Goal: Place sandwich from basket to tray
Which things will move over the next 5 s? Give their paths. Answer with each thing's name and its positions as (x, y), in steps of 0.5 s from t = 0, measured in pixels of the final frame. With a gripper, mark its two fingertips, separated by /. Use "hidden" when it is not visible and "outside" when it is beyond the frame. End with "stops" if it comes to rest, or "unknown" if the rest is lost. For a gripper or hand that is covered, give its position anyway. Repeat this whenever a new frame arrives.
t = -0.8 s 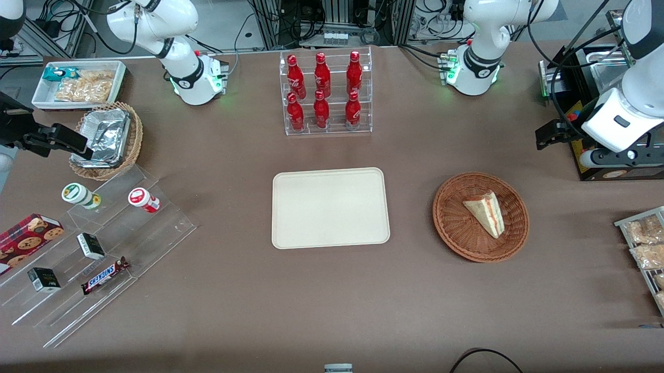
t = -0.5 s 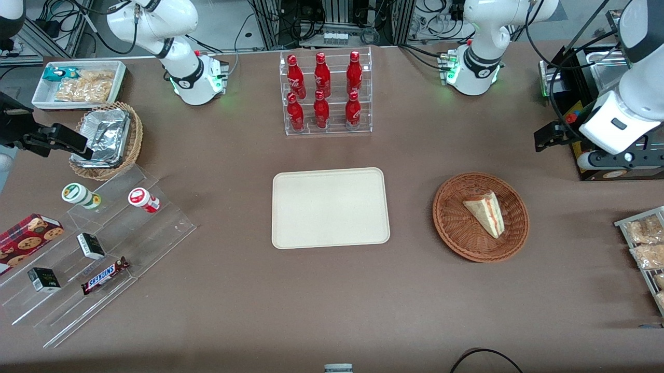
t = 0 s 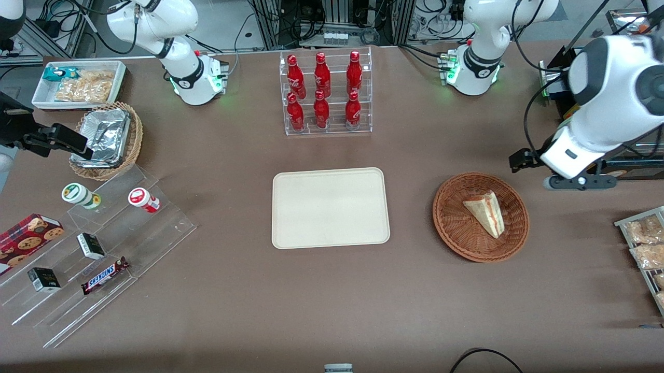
triangular sandwich: (487, 213) (487, 213) (487, 213) (487, 213) (487, 213) (487, 213) (474, 212) (461, 211) (440, 209) (382, 208) (350, 210)
gripper: (515, 169)/(551, 168) (498, 176)/(531, 175) (489, 191)/(516, 181) (485, 203)/(506, 186) (477, 208)/(496, 190) (475, 211)/(492, 195) (481, 208)/(488, 203) (475, 200)/(482, 197) (435, 190)/(440, 189) (380, 191)/(384, 191) (341, 194)/(345, 193)

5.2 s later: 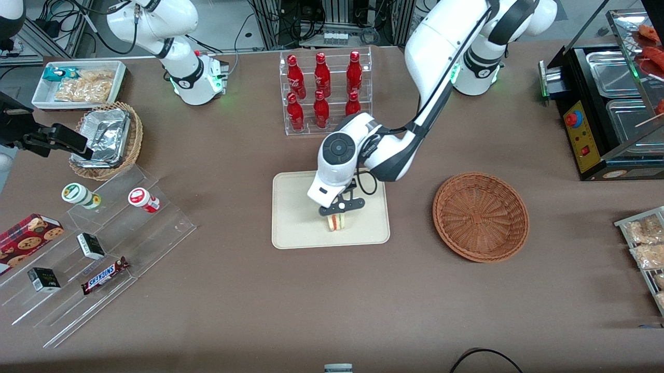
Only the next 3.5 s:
gripper: (331, 196)/(335, 196) (327, 197)/(332, 196) (317, 199)/(339, 195) (325, 191)/(354, 185) (379, 199)/(410, 192) (455, 183)/(490, 182) (497, 167)/(535, 166) (535, 144)/(576, 142)

